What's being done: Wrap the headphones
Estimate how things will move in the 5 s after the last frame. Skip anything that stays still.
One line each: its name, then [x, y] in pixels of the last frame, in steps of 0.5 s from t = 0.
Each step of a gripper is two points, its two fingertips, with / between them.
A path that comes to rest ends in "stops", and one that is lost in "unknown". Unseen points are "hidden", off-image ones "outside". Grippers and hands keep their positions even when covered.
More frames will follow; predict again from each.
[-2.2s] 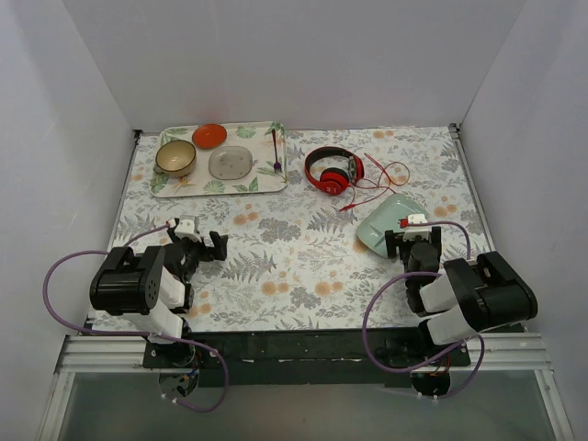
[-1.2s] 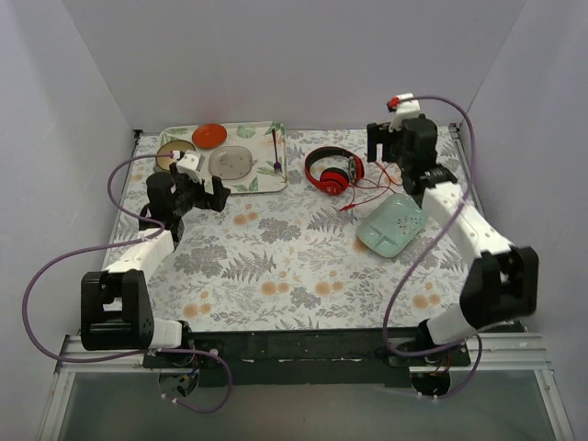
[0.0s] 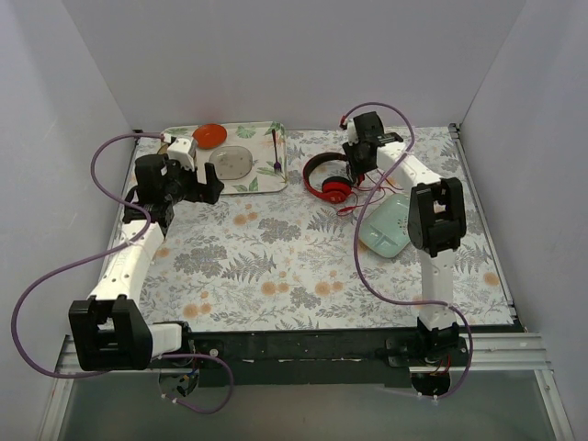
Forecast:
red wired headphones: [333, 177] [279, 182] [266, 198] [260, 203] [256, 190] [254, 144] [254, 130] [251, 136] [262, 170] [279, 195] [294, 206]
robot's left gripper: [195, 177]/[224, 184] [217, 169]/[246, 180] [222, 176]/[244, 186] [233, 189]/[235, 190] [226, 176]/[228, 177] [219, 128]/[222, 129] [219, 115]/[222, 115] [220, 115]/[223, 115] [218, 156]/[221, 157] [258, 180]/[261, 182] [273, 183]/[276, 185]
robot's right gripper: [354, 174]/[361, 171] [310, 175]/[319, 169] [290, 189]/[299, 183] [287, 196]/[305, 179] [325, 204]/[345, 182] [298, 237]/[310, 207] [288, 237]/[299, 212] [297, 217]/[297, 217] [342, 169]/[342, 169] [310, 151]/[310, 151] [307, 148]/[307, 148]

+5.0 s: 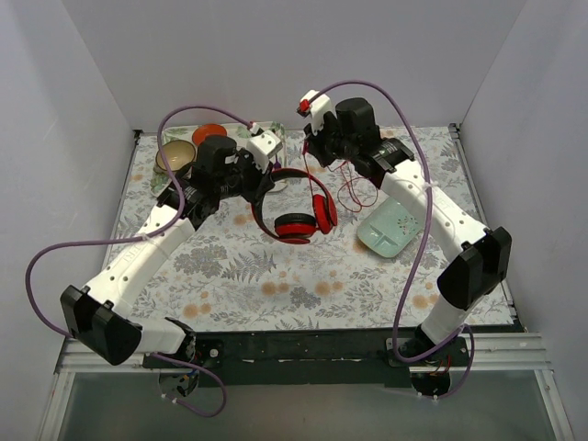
red wired headphones: [294, 206] [299, 188] [295, 145] [290, 105] [264, 85] [248, 106] [257, 157] [272, 193] [286, 209] [295, 194] [301, 161]
robot's left gripper: [273, 183]/[276, 185] [277, 158]/[279, 160] [263, 104]/[266, 106] [249, 83]/[253, 83] [217, 67]/[220, 67] [204, 90]/[208, 90] [223, 137]/[226, 138] [245, 163]/[247, 165] [264, 180]/[266, 183] [279, 172]/[282, 174] [278, 124]/[281, 126]
robot's right gripper: [307, 148]/[307, 148] [300, 174]/[309, 163] [294, 183]/[308, 171] [296, 206]/[297, 205] [274, 249]/[274, 249] [254, 262]/[254, 262] [299, 208]/[299, 208] [338, 140]/[338, 140] [343, 144]/[343, 144] [325, 161]/[328, 158] [308, 180]/[316, 173]

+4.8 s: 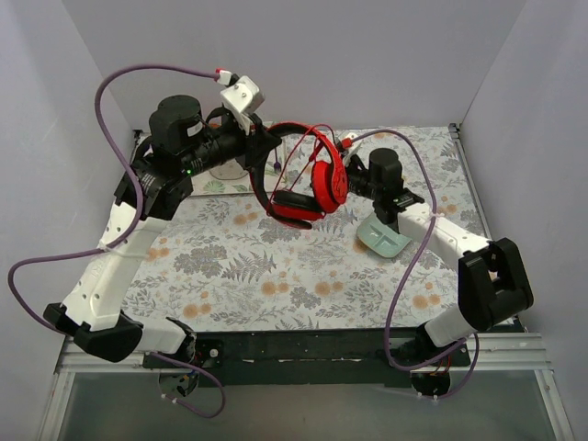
red wired headphones: [299, 175] [304, 144] [301, 131] [298, 118] [304, 122] [307, 125] [303, 134] [300, 166] [292, 222] [299, 203] [301, 147]
robot's left gripper: [280, 137]/[282, 139] [274, 114]/[277, 116] [263, 95]/[267, 96] [258, 90]/[262, 91] [266, 97]/[270, 98] [270, 100]/[273, 101] [269, 106]/[272, 107] [273, 133]/[276, 135] [279, 202]/[280, 204] [282, 197]/[284, 199] [270, 120]/[274, 121]
robot's right gripper: [310, 183]/[318, 175] [308, 188]/[316, 182] [306, 211]/[309, 210] [306, 220]/[321, 210] [298, 197]/[318, 181] [290, 170]/[306, 163] [343, 162]/[343, 162] [393, 143]/[393, 143] [417, 119]/[417, 119] [412, 130]/[412, 130] [320, 160]/[320, 160]

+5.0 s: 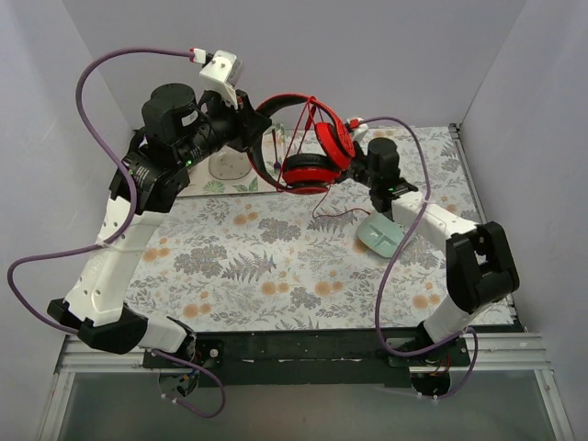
red wired headphones: [300, 143] [298, 108] [290, 96] [263, 93] [264, 124] [266, 142] [276, 169] [287, 196] [291, 208] [291, 194] [297, 171]
robot's left gripper: [269, 118]/[272, 119] [259, 89]/[263, 90] [249, 81]/[253, 81] [214, 78]/[218, 78] [220, 108]/[223, 109] [223, 114]/[227, 116] [247, 169]/[250, 172] [257, 173]/[260, 175] [268, 182]/[271, 185] [269, 164]/[272, 167] [272, 135]/[275, 138]
robot's right gripper: [315, 163]/[315, 163] [275, 206]/[277, 205] [272, 212]/[272, 212] [250, 256]/[250, 256] [279, 250]/[279, 250] [313, 203]/[313, 203] [327, 153]/[327, 153] [344, 146]/[344, 146] [338, 151]/[338, 151] [318, 155]/[318, 154] [311, 157]/[315, 155]

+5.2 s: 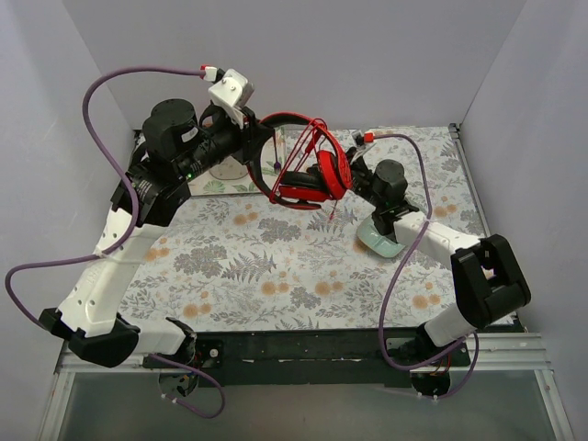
red wired headphones: [300, 161] [299, 155] [299, 152] [287, 138] [267, 117] [259, 167] [276, 197] [288, 209] [290, 224] [287, 239] [290, 236]
robot's left gripper: [271, 126]/[275, 129] [269, 120]/[273, 123] [267, 117]/[271, 120] [263, 111]/[267, 112] [231, 104]/[235, 104] [220, 146]/[224, 147] [242, 167]/[245, 169] [255, 182]/[258, 185] [267, 203]/[270, 206] [264, 222]/[267, 224] [257, 212]/[269, 221]
robot's right gripper: [308, 168]/[312, 165] [303, 185]/[308, 182] [306, 192]/[313, 187] [305, 204]/[305, 204] [258, 231]/[258, 231] [268, 248]/[268, 248] [294, 205]/[294, 205] [306, 195]/[306, 195] [302, 213]/[302, 213] [297, 233]/[297, 233] [296, 225]/[296, 225]

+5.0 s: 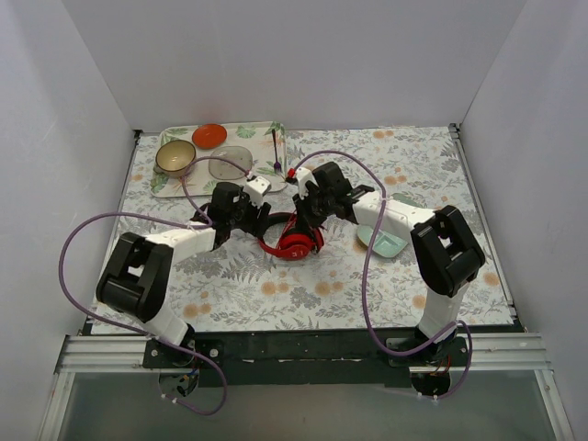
robot's left gripper: [256, 214]/[268, 222] [272, 213]/[281, 222] [283, 224]/[284, 225] [282, 225]/[283, 226] [285, 230]/[285, 231] [288, 234]/[289, 235] [285, 230]/[290, 237] [284, 224]/[292, 236] [288, 231]/[291, 235] [295, 232]/[295, 233] [294, 228]/[298, 235]
robot's right gripper: [296, 225]/[296, 225] [293, 228]/[293, 228] [293, 228]/[293, 228] [286, 229]/[299, 216] [289, 225]/[299, 208] [301, 222]/[306, 213] [305, 220]/[310, 214] [307, 215]/[314, 207] stops

